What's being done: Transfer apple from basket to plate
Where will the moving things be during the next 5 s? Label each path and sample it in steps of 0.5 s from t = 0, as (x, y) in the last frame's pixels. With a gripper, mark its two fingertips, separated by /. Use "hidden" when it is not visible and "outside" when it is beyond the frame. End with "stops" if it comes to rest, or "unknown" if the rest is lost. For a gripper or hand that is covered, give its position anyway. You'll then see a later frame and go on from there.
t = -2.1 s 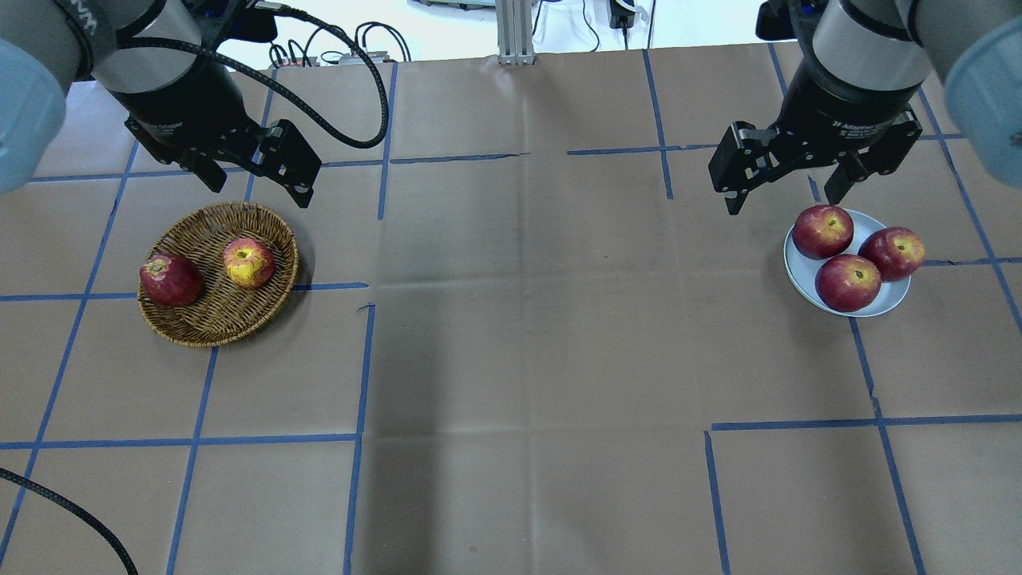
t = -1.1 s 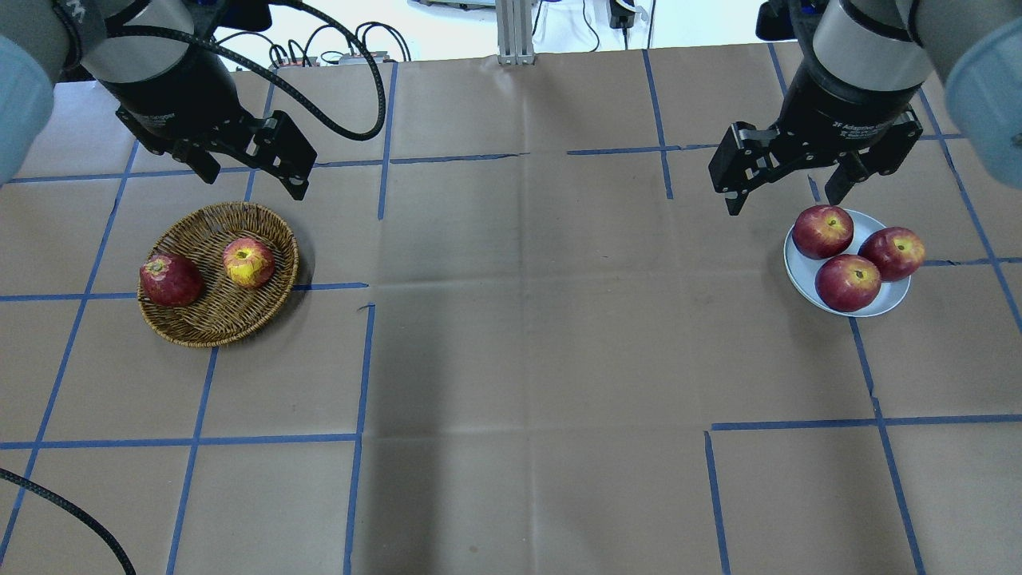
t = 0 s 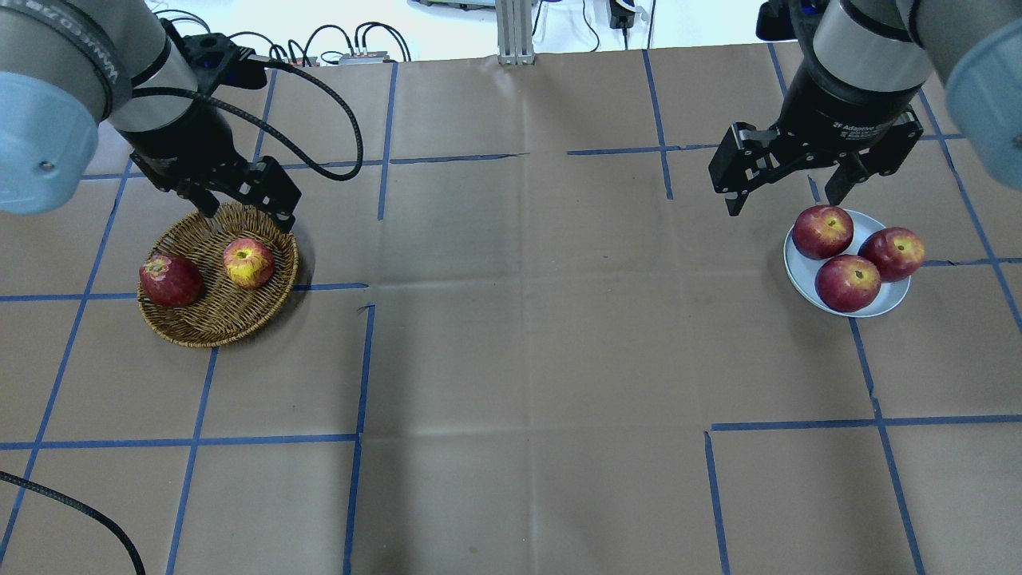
red-yellow apple: (248, 262) (248, 262) (248, 262) (247, 262) (246, 263) (245, 262) (264, 248) (335, 225) (441, 246) (492, 257) (529, 265)
robot's left gripper: (216, 212)/(287, 225) (201, 230)/(258, 244) (217, 226)/(268, 241) (208, 244)/(257, 259) (219, 262)/(266, 272) (224, 263)/(267, 273) (240, 248)/(267, 253) (329, 227)/(362, 227) (458, 254)/(490, 251) (506, 263)/(537, 260) (507, 269)/(538, 267)

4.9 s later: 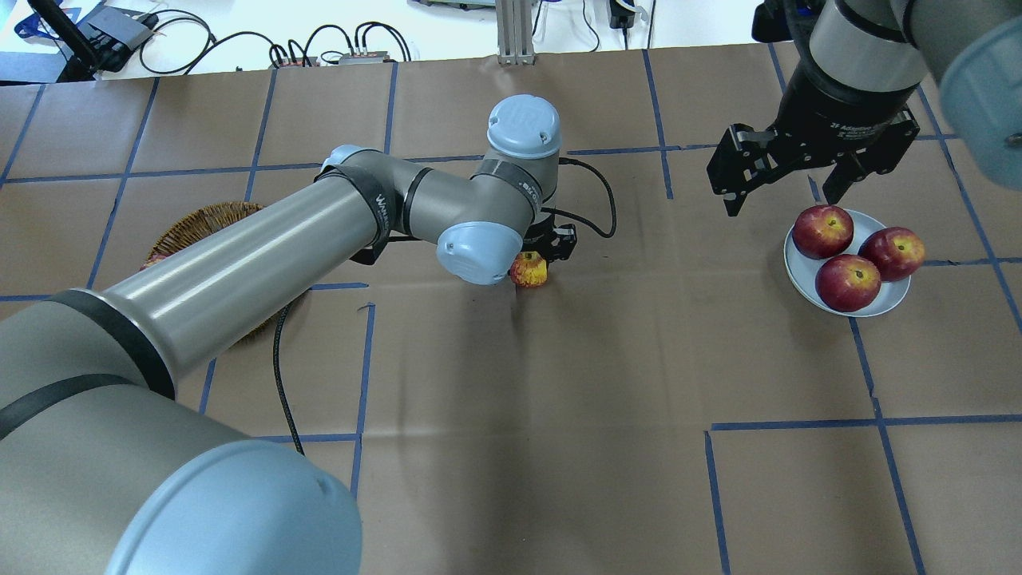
robot's left gripper: (507, 268)/(538, 266) (505, 270)/(540, 267) (494, 261)/(550, 256) (438, 217)/(502, 215) (306, 207)/(382, 211) (244, 207)/(323, 215) (231, 206)/(310, 218) stops
robot's right gripper: (733, 207)/(824, 197) (733, 207)/(824, 196) (733, 207)/(824, 197) (731, 207)/(822, 197) (720, 199)/(809, 192) (606, 173)/(685, 173) (507, 179)/(575, 179) (506, 225)/(567, 223) (507, 242)/(565, 240) (505, 250)/(561, 249) (518, 255)/(553, 254)

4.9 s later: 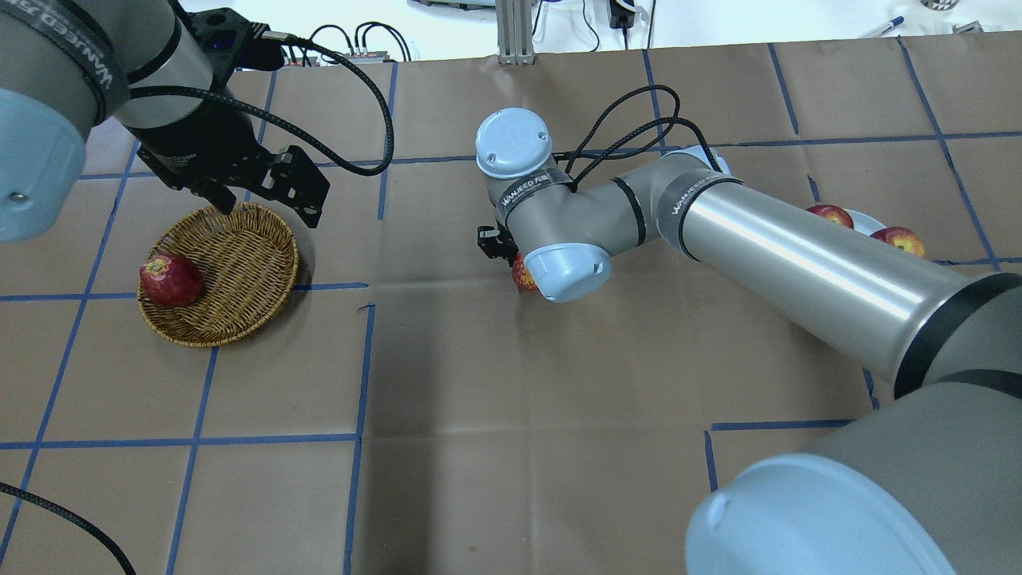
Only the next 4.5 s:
red-yellow apple: (532, 267) (537, 233) (688, 166) (875, 195) (903, 222) (892, 236) (885, 235) (878, 234) stops
robot's right gripper: (513, 257)/(557, 256) (521, 228)/(555, 227) (662, 163)/(702, 157) (863, 186)/(900, 175) (879, 230)/(912, 218) (872, 229)/(906, 218) (864, 231)/(898, 220) (867, 217)/(924, 198) (873, 191)/(937, 173) (822, 179)/(897, 169)

